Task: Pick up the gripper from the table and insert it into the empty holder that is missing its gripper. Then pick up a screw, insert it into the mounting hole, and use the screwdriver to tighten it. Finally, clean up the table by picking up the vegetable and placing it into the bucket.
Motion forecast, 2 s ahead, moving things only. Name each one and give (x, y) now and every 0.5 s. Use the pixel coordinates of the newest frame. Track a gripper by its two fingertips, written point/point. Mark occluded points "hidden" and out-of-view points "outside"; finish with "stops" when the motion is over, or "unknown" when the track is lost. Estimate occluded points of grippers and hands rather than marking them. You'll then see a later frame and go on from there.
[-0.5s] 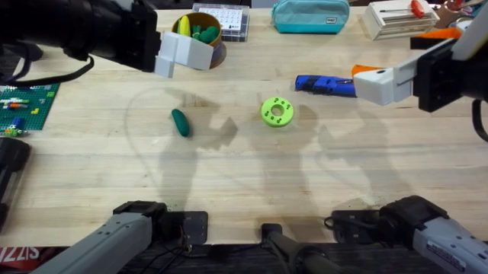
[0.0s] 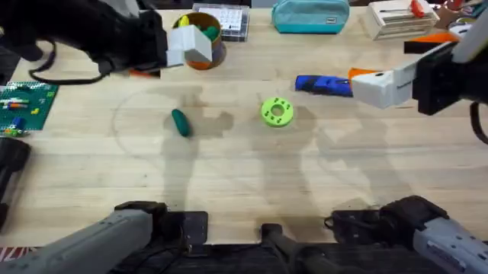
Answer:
left gripper: (151, 75)/(198, 68) (162, 127)/(199, 113) (167, 129)/(201, 115) (167, 131)/(201, 116) (166, 136)/(201, 122)

